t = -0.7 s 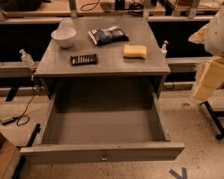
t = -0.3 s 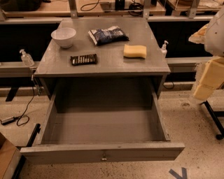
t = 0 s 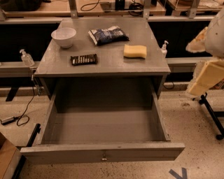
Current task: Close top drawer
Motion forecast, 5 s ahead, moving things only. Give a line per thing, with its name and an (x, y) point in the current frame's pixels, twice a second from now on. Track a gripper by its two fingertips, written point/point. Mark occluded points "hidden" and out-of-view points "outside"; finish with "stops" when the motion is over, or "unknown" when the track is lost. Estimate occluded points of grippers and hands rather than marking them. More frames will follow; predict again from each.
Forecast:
robot gripper with yellow fingers: (187, 49)/(188, 95) (186, 74)/(187, 90) (184, 94)/(185, 100) (181, 111)/(183, 117) (178, 129)/(181, 134) (169, 143)/(171, 148) (158, 152)/(159, 158) (145, 158)/(147, 164) (132, 165)/(134, 171) (131, 163)/(133, 169) (128, 159)/(130, 165)

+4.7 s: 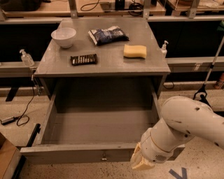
grey wooden drawer with knob: (104, 120) (104, 116) (104, 112) (104, 109) (104, 103) (105, 97) (105, 97) (105, 93) (105, 86) stops
robot gripper with yellow fingers: (131, 162)/(133, 169) (127, 158)/(129, 164) (124, 154)/(126, 159) (121, 148)/(122, 152) (118, 137)/(119, 141) (116, 130)/(117, 134) (115, 129)/(115, 132) (111, 124)/(112, 128) (107, 114)/(108, 118) stops

